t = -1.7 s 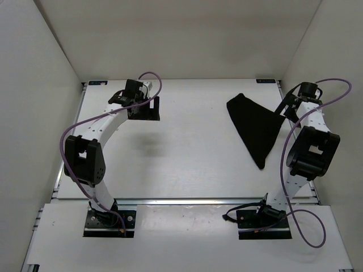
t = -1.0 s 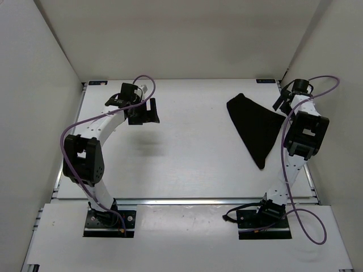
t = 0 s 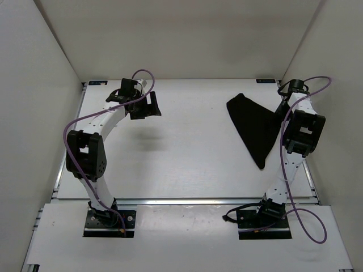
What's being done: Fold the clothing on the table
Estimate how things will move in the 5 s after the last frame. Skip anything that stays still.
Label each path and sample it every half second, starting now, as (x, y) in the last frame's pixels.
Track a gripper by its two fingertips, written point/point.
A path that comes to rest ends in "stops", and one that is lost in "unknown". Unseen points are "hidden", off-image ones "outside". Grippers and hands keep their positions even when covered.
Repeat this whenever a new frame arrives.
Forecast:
black garment: (256, 126) (250, 127) (237, 126) (216, 143) (214, 145) (214, 144) (215, 144) (219, 144) (204, 127) (188, 122) (193, 106)
robot's left gripper: (145, 117)/(161, 114) (149, 115)/(164, 112) (161, 115)/(174, 113) (166, 125)/(178, 122) (167, 139)/(180, 138) (171, 141)/(181, 139) (174, 141)/(181, 140) (177, 142)/(177, 142) (161, 117)/(161, 117) (152, 116)/(152, 116) (152, 130)/(152, 130)
robot's right gripper: (279, 119)/(281, 120) (273, 117)/(273, 117) (221, 118)/(221, 118) (205, 157)/(205, 157) (205, 165)/(205, 165) (206, 165)/(206, 165) (207, 163)/(207, 163) (213, 161)/(213, 161) (218, 119)/(218, 119) (217, 108)/(217, 108) (218, 128)/(218, 128)

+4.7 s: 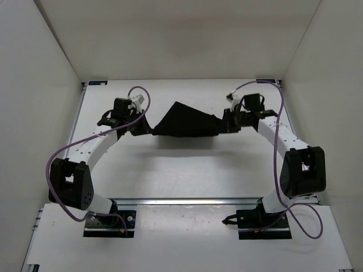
black garment: (184, 122) (198, 97) (192, 85) (188, 161) (190, 162) (194, 159) (197, 161) (199, 162) (198, 161) (193, 155) (189, 151)
robot's left gripper: (152, 131)/(152, 131) (157, 89)/(157, 89) (155, 93)/(155, 93) (149, 147)/(149, 147) (161, 135)/(161, 135) (160, 128)/(174, 128) (165, 120)/(169, 120) (183, 144)/(183, 144) (175, 157)/(175, 157) (170, 161)/(170, 161) (160, 147)/(170, 147)
robot's right gripper: (216, 132)/(216, 132) (226, 79)/(226, 79) (232, 99)/(232, 99) (222, 161)/(222, 161) (222, 157)/(222, 157) (224, 168)/(227, 169) (225, 163)/(237, 166) (228, 171)/(236, 173) (228, 173)/(231, 174) (224, 148)/(227, 148) (220, 129)/(230, 130)

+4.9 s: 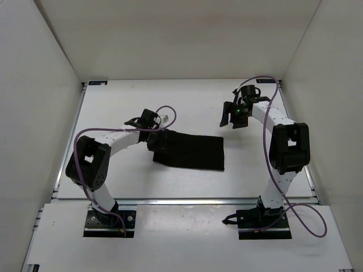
black garment: (189, 151) (189, 151) (189, 151) (187, 146) (190, 141) (196, 141) (204, 143) (209, 142) stops
robot's left gripper: (162, 152)/(169, 152) (149, 147)/(162, 147) (157, 155)/(167, 153) (160, 150)/(160, 150) (170, 126)/(171, 126) (188, 132)/(189, 132) (201, 145)/(202, 145) (212, 141)/(212, 141) (213, 138)/(228, 143) (180, 127)/(196, 127) (162, 135)/(179, 133)
robot's right gripper: (221, 127)/(231, 128) (215, 156)/(226, 158) (217, 154)/(219, 155) (215, 151)/(217, 152) (216, 141)/(222, 142) (229, 146)/(236, 149) (231, 149)/(235, 151) (230, 149)/(233, 150) (231, 148)/(236, 150) (220, 131)/(231, 134) (210, 142)/(221, 144)

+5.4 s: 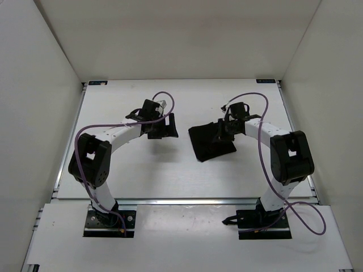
black garment: (212, 141) (210, 134) (210, 128) (214, 133) (215, 137) (205, 133) (185, 135) (186, 140) stops
robot's left gripper: (161, 137)/(177, 135) (157, 137)/(173, 135) (156, 136)/(172, 133) (159, 136)/(175, 133) (162, 137)/(177, 134) (158, 137)/(173, 134) (146, 135)/(161, 130) (148, 136)/(163, 130) (157, 134)/(171, 130) (186, 136)/(191, 135) (193, 144)/(202, 141)
robot's right gripper: (213, 143)/(213, 143) (200, 117)/(200, 117) (199, 120)/(199, 120) (217, 133)/(217, 133) (222, 136)/(222, 136) (189, 135)/(189, 135) (174, 124)/(174, 124) (194, 138)/(194, 138) (207, 122)/(212, 122) (202, 131)/(202, 131) (207, 138)/(207, 138)

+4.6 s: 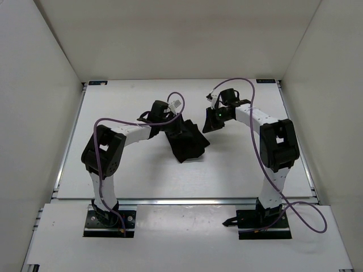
black garment: (187, 141) (187, 141) (187, 141) (186, 141) (184, 141) (184, 139) (183, 136) (183, 133) stops
robot's left gripper: (191, 136)/(193, 136) (192, 149)/(205, 145) (196, 138)/(203, 138) (184, 125)/(201, 125) (179, 130)/(192, 131) (187, 127)/(189, 127) (186, 120)/(187, 120) (187, 115)/(188, 115) (186, 118)/(199, 115) (174, 112)/(187, 110) (175, 126)/(175, 126)
robot's right gripper: (203, 132)/(203, 132) (207, 139)/(207, 139) (206, 141)/(206, 141) (205, 141)/(205, 141) (204, 141)/(204, 141) (203, 141)/(203, 141) (199, 143)/(199, 143) (197, 144)/(197, 144) (197, 143)/(198, 143) (208, 124)/(211, 125) (186, 116)/(186, 116)

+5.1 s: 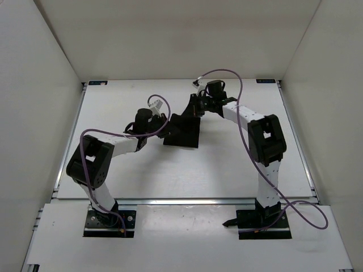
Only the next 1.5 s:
black garment: (183, 131) (186, 130) (194, 135) (193, 138)
robot's left gripper: (178, 130)/(178, 130) (178, 137)/(178, 137) (179, 137)/(179, 137) (174, 122)/(175, 121)
robot's right gripper: (182, 117)/(182, 117) (188, 121)/(188, 121) (198, 127)/(198, 127) (208, 118)/(208, 118)

